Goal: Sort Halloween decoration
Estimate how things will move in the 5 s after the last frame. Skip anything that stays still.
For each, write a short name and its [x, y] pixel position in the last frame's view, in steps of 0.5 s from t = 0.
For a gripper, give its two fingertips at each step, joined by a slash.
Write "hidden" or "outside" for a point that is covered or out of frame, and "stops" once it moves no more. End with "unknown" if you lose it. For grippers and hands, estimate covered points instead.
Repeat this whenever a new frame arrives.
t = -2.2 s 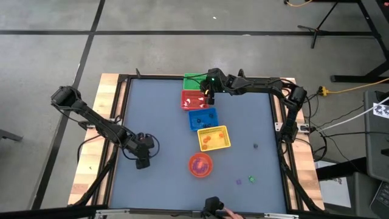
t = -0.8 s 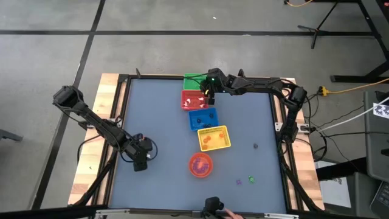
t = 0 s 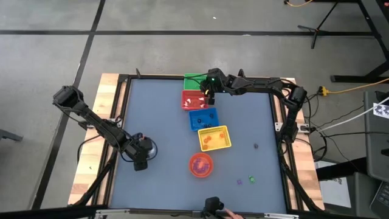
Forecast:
white ghost figure: [152, 146] [165, 144] [165, 144] [165, 144] [165, 144] [165, 144] hidden hidden hidden hidden hidden
robot's left gripper: [149, 154]/[149, 157] [151, 154]/[152, 156] [164, 145]/[166, 150] [166, 138]/[168, 144] [166, 142]/[168, 148] [166, 142]/[168, 146] [166, 142]/[167, 145] [167, 142]/[168, 145] [169, 143]/[170, 146] [175, 143]/[177, 145] [173, 142]/[175, 147]

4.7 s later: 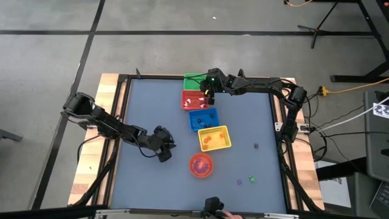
robot's left gripper: [175, 143]/[176, 146] [172, 143]/[173, 150] [169, 144]/[170, 150] [169, 144]/[170, 151] [168, 144]/[169, 150] [168, 144]/[169, 149] stops

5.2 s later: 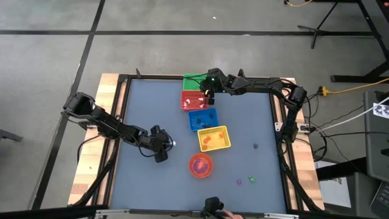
robot's left gripper: [170, 144]/[170, 146] [172, 144]/[173, 147] [175, 141]/[176, 148] [175, 140]/[176, 147] [176, 140]/[176, 145] [176, 141]/[176, 144] [176, 141]/[176, 144] [178, 141]/[178, 145] [180, 139]/[180, 142] [176, 139]/[176, 142] [176, 138]/[176, 142]

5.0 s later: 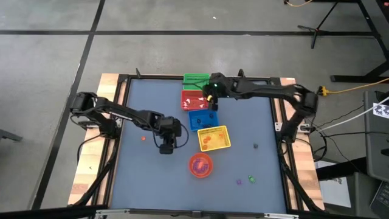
robot's left gripper: [176, 138]/[176, 142] [175, 138]/[175, 143] [175, 139]/[175, 145] [175, 139]/[174, 145] [175, 140]/[174, 144] [175, 140]/[175, 143] [178, 140]/[178, 143] [178, 140]/[178, 143] [178, 140]/[178, 142] [182, 137]/[182, 140] [192, 118]/[192, 120]
robot's right gripper: [203, 95]/[204, 88] [225, 112]/[225, 104] [231, 134]/[230, 125] [228, 141]/[227, 133] stops

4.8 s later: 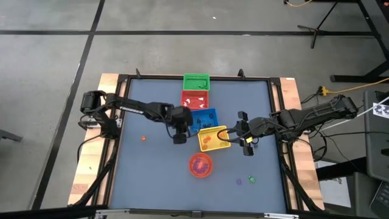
robot's left gripper: [187, 129]/[187, 131] [194, 101]/[194, 103] [191, 98]/[191, 100] stops
robot's right gripper: [228, 141]/[227, 133] [228, 141]/[227, 133] [228, 141]/[227, 133] [235, 142]/[234, 134] [242, 149]/[243, 142] [237, 178]/[239, 171] [239, 183]/[244, 179] [236, 183]/[242, 180] [237, 183]/[241, 180] [238, 182]/[239, 182] [233, 179]/[234, 179]

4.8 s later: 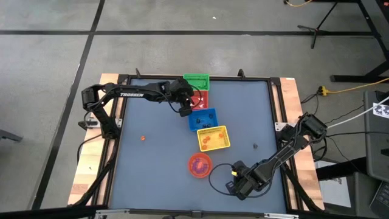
robot's left gripper: [191, 96]/[192, 101] [189, 98]/[190, 104] [165, 115]/[165, 121] [147, 121]/[147, 127] [140, 131]/[141, 136] [143, 136]/[145, 141] stops
robot's right gripper: [238, 183]/[239, 182] [217, 168]/[217, 167] [201, 157]/[202, 157] [200, 157]/[200, 155] [199, 160]/[202, 154] stops

